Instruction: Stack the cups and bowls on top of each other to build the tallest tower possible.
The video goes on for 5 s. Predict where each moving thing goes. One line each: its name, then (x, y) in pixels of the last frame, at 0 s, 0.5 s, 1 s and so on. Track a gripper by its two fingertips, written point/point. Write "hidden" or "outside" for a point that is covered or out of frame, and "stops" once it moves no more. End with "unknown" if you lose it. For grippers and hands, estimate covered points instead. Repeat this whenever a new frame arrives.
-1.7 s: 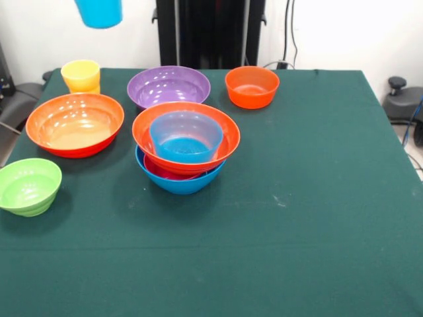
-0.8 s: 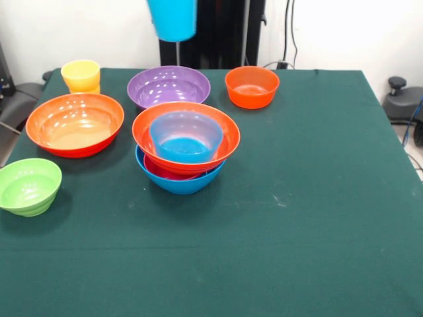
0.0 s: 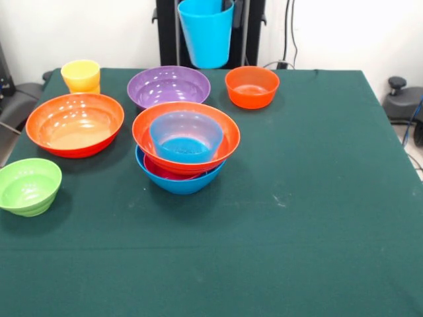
blue cup: (207, 32) (184, 60) (165, 84) (162, 90) (176, 105) (187, 118) (182, 117) stops
gripper: (234, 24)/(234, 24) (212, 60)/(212, 60) (190, 80)/(190, 80) (188, 90)/(188, 90) (187, 87)/(187, 87) (199, 84)/(172, 81) (196, 78)/(168, 75) (190, 74)/(162, 70) (157, 58)/(128, 54) (130, 46)/(102, 42) (139, 65)/(112, 62)

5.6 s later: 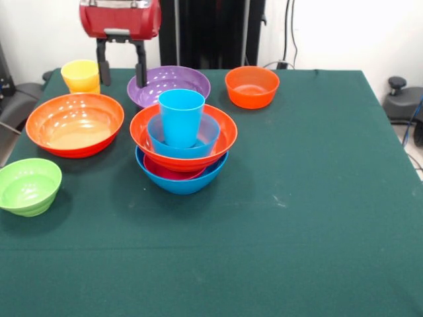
gripper: (139, 86)/(112, 85) (118, 85)/(92, 84) (136, 93)/(109, 93) (154, 103)/(127, 104) (114, 63)/(86, 63) (68, 43)/(40, 42) (41, 74)/(13, 74) (39, 108)/(11, 110) (40, 153)/(8, 155) (15, 217)/(2, 217) outside

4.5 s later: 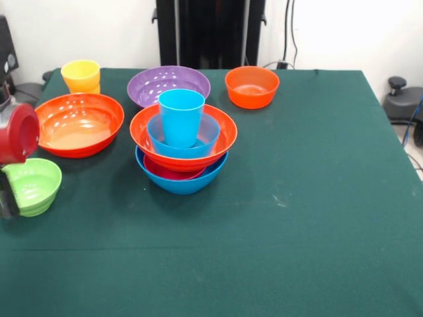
gripper: (30, 200)/outside (0, 227)/(0, 227) outside outside outside (21, 190)/outside (79, 171)/(40, 171) (75, 180)/(38, 181) (64, 206)/(32, 206) (62, 216)/(32, 215) (65, 213)/(37, 213)

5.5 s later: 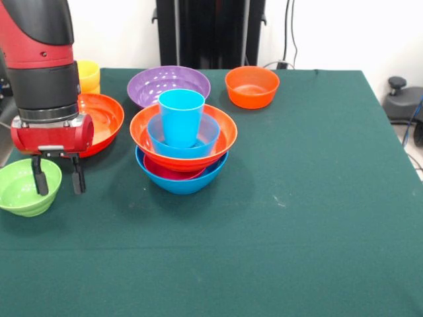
green bowl: (28, 187) (28, 187) (28, 187) (37, 192) (25, 206) (15, 204) (4, 204) stops
gripper: (79, 194)/(53, 195) (78, 192)/(51, 193) (79, 194)/(52, 195) (88, 217)/(63, 218) (87, 228)/(62, 229) (83, 224)/(57, 224) (63, 189)/(35, 189) (36, 150)/(5, 150) (42, 158)/(12, 158) (57, 176)/(28, 176) (52, 175)/(24, 176)

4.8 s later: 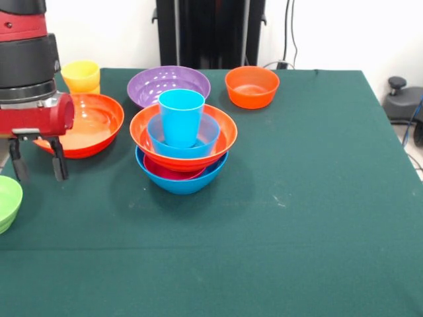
gripper: (60, 179)/(32, 180) (35, 169)/(7, 169) (14, 175)/outside (22, 193)/outside (46, 210)/(19, 211) (62, 218)/(35, 219) (65, 220)/(39, 221) (56, 213)/(29, 214) (30, 197)/(1, 198) (18, 199)/outside outside

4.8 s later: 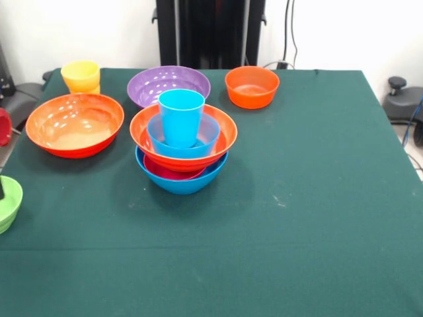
gripper: outside outside outside (11, 229)/outside (49, 245)/(20, 249) (54, 246)/(26, 250) (43, 219)/(13, 224) (2, 152)/outside outside outside (4, 52)/outside

